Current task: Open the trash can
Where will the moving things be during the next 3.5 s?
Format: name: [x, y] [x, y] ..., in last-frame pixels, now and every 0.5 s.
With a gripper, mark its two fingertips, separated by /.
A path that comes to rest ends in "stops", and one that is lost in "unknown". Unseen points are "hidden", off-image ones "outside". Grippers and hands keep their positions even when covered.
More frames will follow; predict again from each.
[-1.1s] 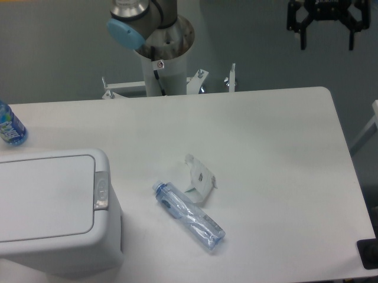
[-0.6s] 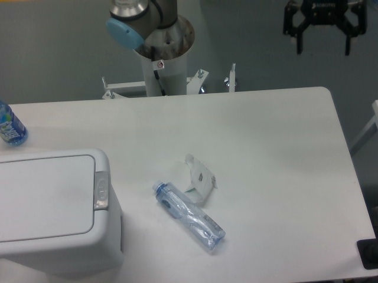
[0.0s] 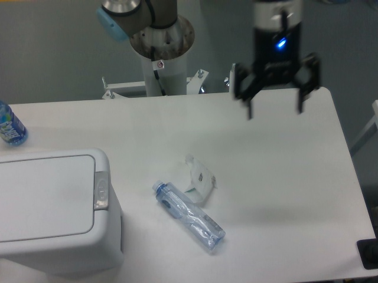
white trash can lid: [45, 198] [45, 198] [45, 198] [45, 198] [45, 198] [31, 188] [7, 169] hidden
gripper: [302, 110]/[256, 117] [213, 163]/[168, 165] [167, 190]/[120, 190] [158, 192]/[110, 191] [154, 195]/[107, 194] [154, 198]/[107, 196] [155, 199]/[108, 197] [158, 198]/[107, 196]

